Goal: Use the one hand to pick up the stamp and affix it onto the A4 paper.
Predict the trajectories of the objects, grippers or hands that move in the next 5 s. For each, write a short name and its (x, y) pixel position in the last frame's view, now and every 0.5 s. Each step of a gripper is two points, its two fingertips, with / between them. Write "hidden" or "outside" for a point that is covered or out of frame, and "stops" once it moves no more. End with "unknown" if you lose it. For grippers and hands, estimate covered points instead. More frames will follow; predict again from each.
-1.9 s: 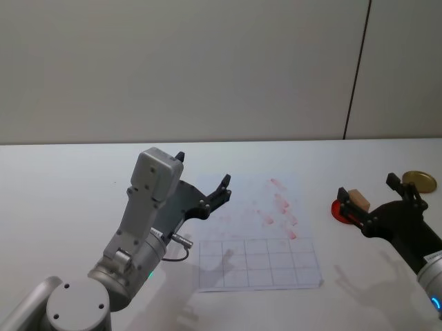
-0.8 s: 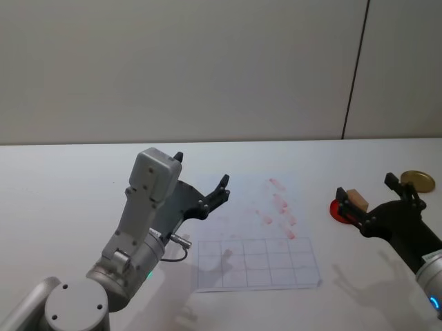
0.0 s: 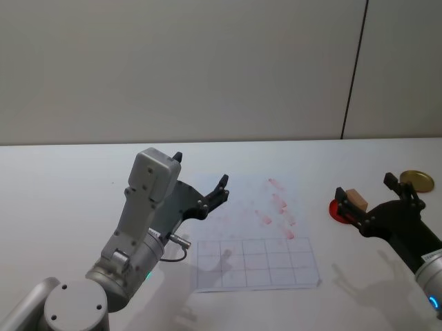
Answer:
wooden stamp: (356, 204) (356, 204) (356, 204) (356, 204) (356, 204) (356, 204) (355, 204) (355, 204) (354, 186) (348, 166) (326, 180)
robot's right gripper: (339, 194)/(385, 179) (343, 195)/(389, 182) (349, 197)/(393, 189) (352, 193)/(394, 188) (345, 195)/(385, 190) (342, 195)/(367, 191) (348, 196)/(357, 194) (348, 198)/(356, 197) (348, 182)/(357, 181) (335, 152)/(344, 150) (304, 170)/(313, 167)

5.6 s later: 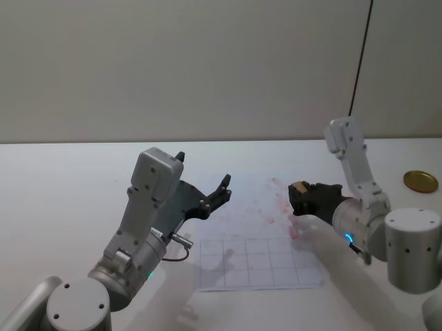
wooden stamp: (300, 197) (290, 203) (280, 209) (275, 211) (274, 209) (275, 187) (296, 153) (336, 156) (346, 170) (348, 185) (349, 200)
robot's right gripper: (290, 190)/(298, 187) (278, 195)/(286, 192) (268, 205)/(276, 202) (266, 213)/(274, 210) (265, 213)/(273, 209) (262, 183)/(270, 180) (281, 139)/(290, 136) (327, 146)/(337, 144) (348, 168)/(357, 167) (344, 190)/(353, 188) (336, 195)/(356, 192)

